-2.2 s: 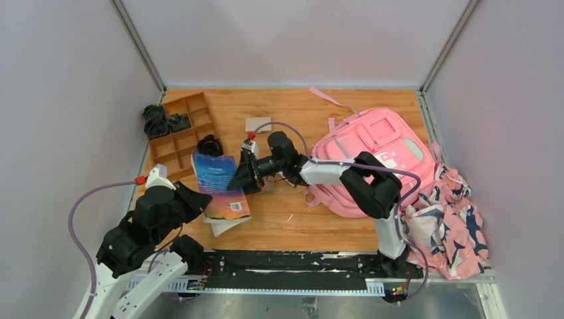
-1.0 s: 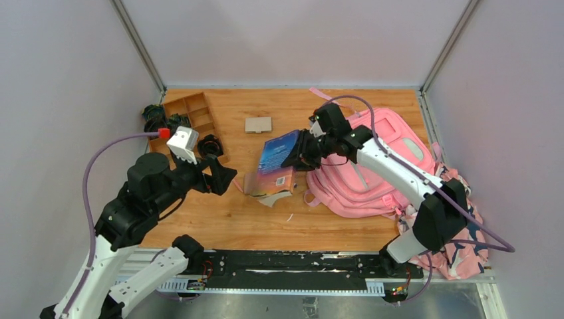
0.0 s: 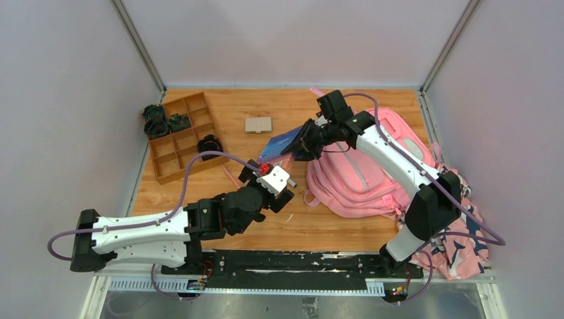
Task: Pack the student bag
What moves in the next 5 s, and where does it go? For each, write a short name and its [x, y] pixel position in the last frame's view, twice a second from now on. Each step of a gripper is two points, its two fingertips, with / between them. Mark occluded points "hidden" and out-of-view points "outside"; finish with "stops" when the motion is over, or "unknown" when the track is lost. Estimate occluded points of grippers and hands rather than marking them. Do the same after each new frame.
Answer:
blue and orange paperback book: [281, 152] [283, 155] [254, 175] [263, 189] [268, 184] [287, 180] [306, 176] [322, 175] [336, 176] [342, 181] [338, 187]
pink backpack: [370, 163] [370, 163] [370, 163] [370, 163] [370, 163] [365, 167] [360, 171] stops
robot's left gripper: [262, 166]/[286, 185] [270, 171]/[275, 174] [239, 177]/[245, 179] [246, 186]/[252, 185] [250, 182]/[255, 180] [257, 180]/[262, 178] [277, 171]/[280, 167] [312, 181]/[315, 178] [333, 171]/[344, 160] [326, 185]/[342, 177] [302, 190]/[318, 190]
robot's right gripper: [283, 154]/[287, 159] [282, 155]/[285, 160] [318, 139]/[334, 144] [319, 172]/[336, 169] [323, 180]/[326, 179] [333, 147]/[333, 147] [332, 148]/[332, 148] [329, 147]/[329, 147] [330, 148]/[330, 148] [335, 155]/[335, 155] [335, 155]/[335, 155]

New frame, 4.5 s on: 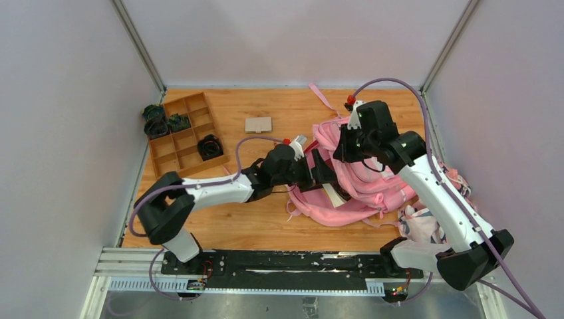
robot's left gripper: [325, 186]/[341, 179] [300, 190]/[316, 190] [305, 188]/[314, 187] [310, 193]/[322, 188] [308, 197]/[322, 191] [302, 199]/[316, 194] [320, 178]/[334, 172] [300, 172]/[314, 168] [292, 185]/[314, 186] [313, 192]/[324, 193] [311, 144]/[311, 144]
robot's right gripper: [336, 155]/[336, 155] [335, 155]/[335, 155] [335, 166]/[335, 166] [338, 164]/[338, 164] [338, 164]/[338, 164] [338, 164]/[338, 164] [339, 166]/[339, 166] [339, 168]/[339, 168] [320, 139]/[340, 140] [359, 162]/[378, 169] [363, 184]/[383, 191]

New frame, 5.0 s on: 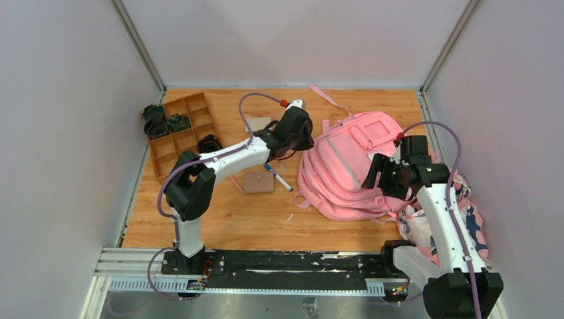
pink backpack: [360, 167] [360, 165] [354, 148] [354, 147] [354, 147] [354, 147] [354, 147] [355, 151] stops
robot's left gripper: [312, 142]/[312, 142] [293, 173]/[308, 173] [292, 181]/[309, 184] [326, 191]/[341, 197] [348, 193]/[365, 197] [346, 192]/[359, 195] [353, 194]/[353, 194] [353, 202]/[354, 202] [351, 204]/[351, 204] [311, 189]/[311, 189] [307, 188]/[321, 195]
robot's right gripper: [363, 186]/[382, 193] [343, 196]/[347, 199] [339, 163]/[342, 165] [363, 186]/[374, 192] [376, 185]/[385, 194] [370, 189]/[378, 198] [370, 190]/[377, 199] [364, 193]/[370, 202] [364, 198]/[364, 198] [372, 196]/[372, 196] [370, 182]/[376, 190]

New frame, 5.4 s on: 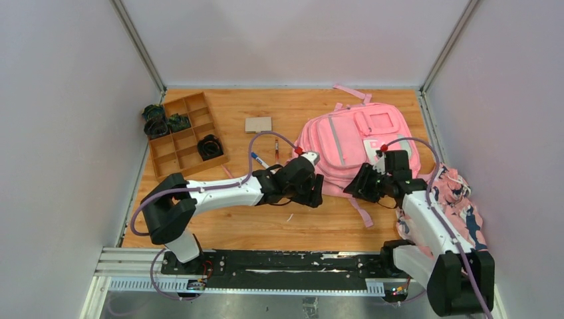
robot's left gripper: [306, 196]/[321, 201] [300, 196]/[318, 202] [301, 197]/[318, 202] [300, 197]/[318, 201] [304, 191]/[321, 198] [327, 185]/[346, 191] [334, 192]/[347, 196] [335, 198]/[335, 198] [332, 193]/[332, 193] [334, 198]/[335, 198] [335, 198]/[336, 198]
robot's right gripper: [344, 191]/[352, 195] [342, 195]/[350, 199] [341, 187]/[352, 191] [333, 188]/[343, 192] [328, 184]/[337, 185] [377, 181]/[387, 189] [378, 183]/[388, 191] [370, 183]/[380, 190] [350, 193]/[357, 201] [349, 191]/[354, 199] [351, 191]/[351, 191]

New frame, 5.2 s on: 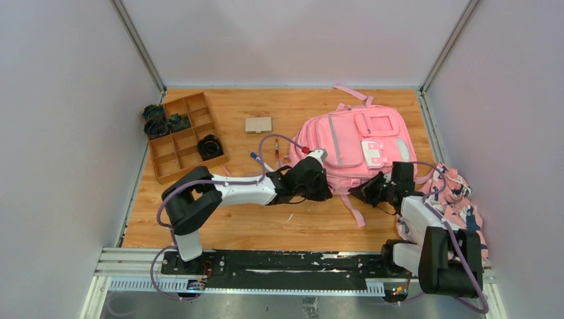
robot's left gripper: [330, 194]/[330, 194] [311, 182]/[311, 182] [302, 172]/[302, 172] [285, 167]/[299, 169] [289, 169]/[304, 180] [297, 169]/[306, 176] [300, 172]/[304, 175] [301, 174]/[302, 175] [314, 184]/[315, 184] [315, 187]/[316, 187] [309, 175]/[310, 176]
robot's right gripper: [351, 191]/[351, 191] [360, 193]/[360, 193] [370, 183]/[373, 190] [356, 173]/[366, 180] [350, 171]/[363, 177] [352, 173]/[365, 178] [352, 173]/[365, 178] [350, 173]/[362, 179] [329, 182]/[339, 183] [323, 185]/[336, 182] [340, 183]/[340, 183]

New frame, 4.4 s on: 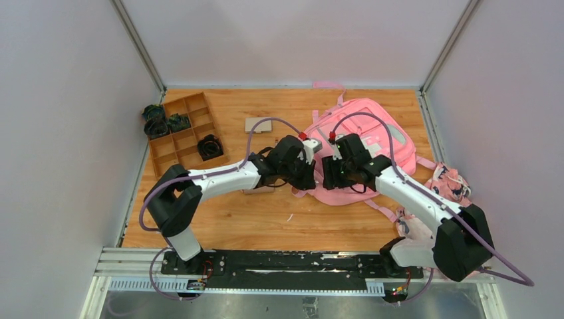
pink backpack: [358, 152] [359, 153] [360, 155] [361, 158] [362, 161] [363, 164] [366, 166] [370, 167] [370, 170] [363, 172] [363, 172]
robot's left gripper: [315, 186]/[315, 187] [313, 180]/[313, 180] [298, 160]/[299, 161] [300, 174]/[301, 174] [301, 176]/[302, 176] [307, 174]/[308, 174] [310, 157]/[310, 157] [315, 148]/[316, 148] [291, 130]/[302, 131] [265, 155]/[279, 155] [263, 172]/[275, 173]
robot's right gripper: [324, 185]/[336, 182] [337, 182]/[337, 182] [353, 185]/[354, 185] [325, 181]/[339, 175] [317, 181]/[318, 181] [337, 193]/[337, 193] [354, 198]/[354, 198] [355, 199]/[355, 199] [345, 203]/[345, 203] [310, 182]/[324, 177] [333, 188]/[344, 183]

